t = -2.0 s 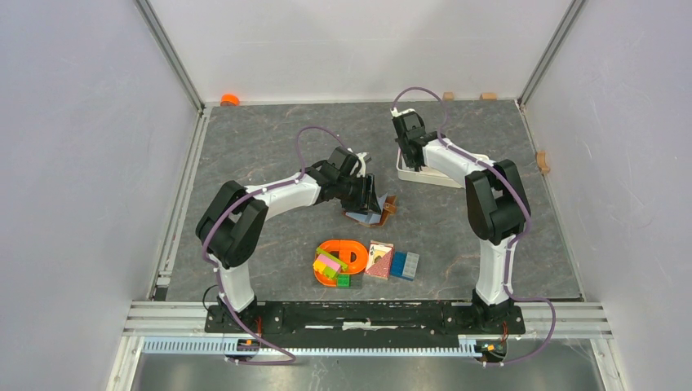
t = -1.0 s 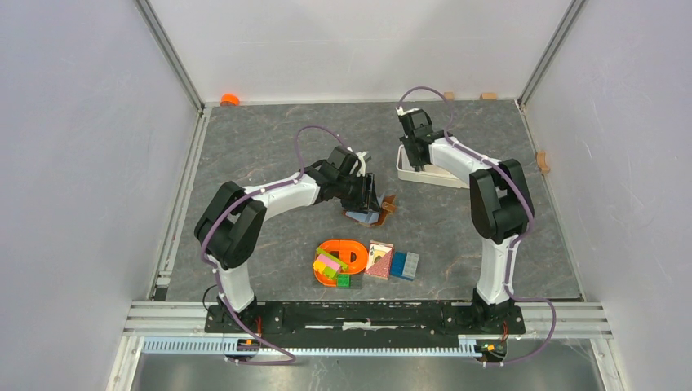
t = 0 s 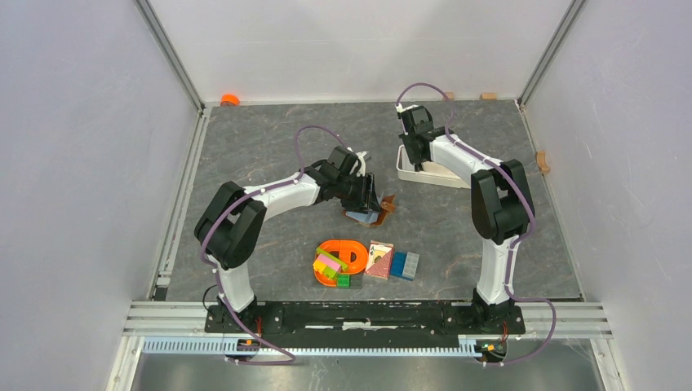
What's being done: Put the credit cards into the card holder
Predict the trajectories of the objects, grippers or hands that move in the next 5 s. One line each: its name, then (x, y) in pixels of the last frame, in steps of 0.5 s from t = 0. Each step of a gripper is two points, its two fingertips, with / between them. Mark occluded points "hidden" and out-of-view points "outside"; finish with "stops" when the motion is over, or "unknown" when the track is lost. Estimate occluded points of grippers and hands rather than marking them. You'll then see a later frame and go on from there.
robot's left gripper: (369, 211)/(381, 211) (369, 211)/(381, 211) (369, 211)/(381, 211) (369, 211)/(381, 211) (369, 211)/(381, 211) (369, 211)/(381, 211) (370, 212)/(381, 212) (370, 212)/(381, 212) (370, 211)/(381, 210) (370, 211)/(382, 211) (386, 224)/(398, 225)
robot's right gripper: (421, 157)/(421, 157) (422, 154)/(422, 154) (422, 152)/(422, 152) (425, 157)/(425, 157) (428, 158)/(429, 157) (425, 164)/(433, 160) (428, 163)/(434, 160) (430, 162)/(436, 159) (432, 159)/(435, 157) stops

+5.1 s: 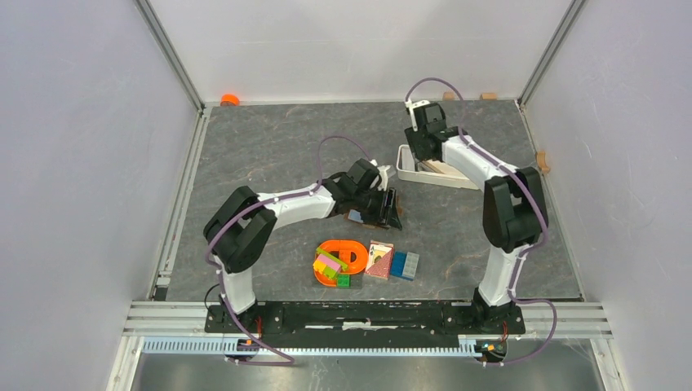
robot's left gripper: (389, 226)/(401, 227) (393, 227)/(405, 228) (364, 191)/(378, 191) (351, 210)/(366, 209) stops
robot's right gripper: (422, 155)/(436, 150) (405, 156)/(419, 153) (401, 162)/(417, 159) (400, 163)/(417, 162) (402, 163)/(414, 162) (402, 163)/(413, 163) (401, 164)/(412, 163) (396, 166)/(408, 164) (397, 165)/(406, 164) stops

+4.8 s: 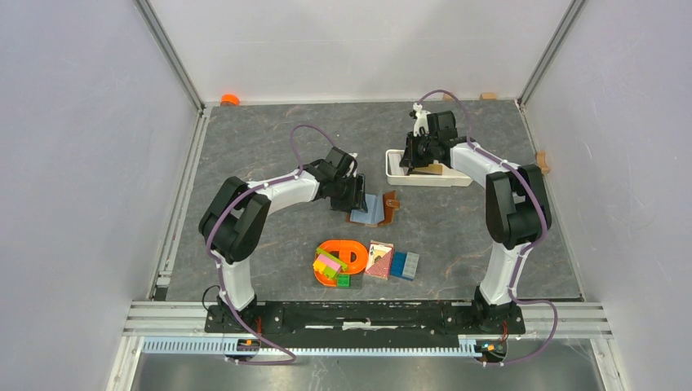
robot's right gripper: (401, 164)/(402, 164) (402, 164)/(402, 164) (403, 161)/(420, 157) (391, 169)/(413, 161) (393, 169)/(414, 162) (392, 169)/(414, 162) (393, 165)/(413, 159) (396, 165)/(409, 160) (398, 164)/(407, 160) (399, 163)/(402, 162) (400, 163)/(400, 163)

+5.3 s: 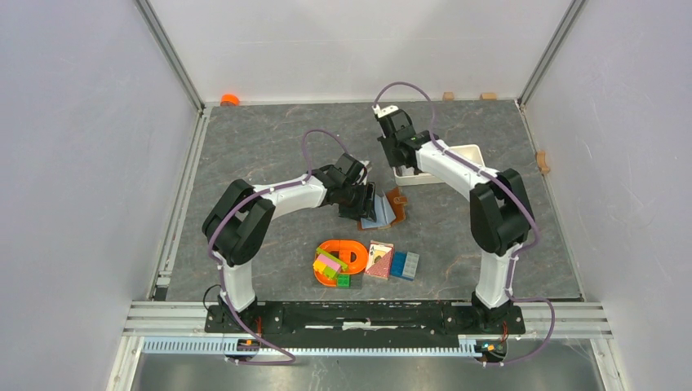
silver credit card: (404, 166) (400, 168) (392, 184) (387, 203) (389, 209) stops
robot's left gripper: (361, 219)/(375, 220) (361, 219)/(376, 220) (359, 218)/(375, 219) (356, 211)/(372, 211) (362, 211)/(377, 212) (371, 213)/(384, 214) (376, 208)/(386, 208) (377, 216)/(377, 216) (374, 219)/(374, 219) stops
robot's right gripper: (400, 158)/(400, 158) (400, 145)/(400, 145) (397, 183)/(397, 183) (387, 202)/(387, 202) (395, 208)/(395, 208) (402, 212)/(402, 212) (400, 212)/(400, 212) (402, 210)/(402, 210) (402, 211)/(402, 211) (396, 212)/(396, 212) (397, 215)/(397, 215)

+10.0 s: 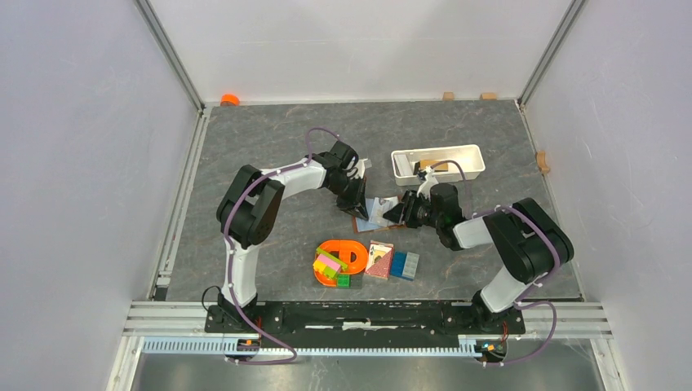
silver credit card: (385, 212) (384, 211) (383, 210) (382, 208) (381, 207) (381, 206) (382, 206) (380, 205) (376, 205) stops
robot's right gripper: (384, 215)/(389, 216) (383, 216)/(386, 216) (383, 213)/(386, 214) (383, 211)/(384, 211) (384, 211)/(384, 211) (387, 211)/(387, 211) (386, 209)/(386, 209) (383, 208)/(383, 208) (374, 209)/(374, 209) (371, 210)/(371, 210) (366, 212)/(366, 212)

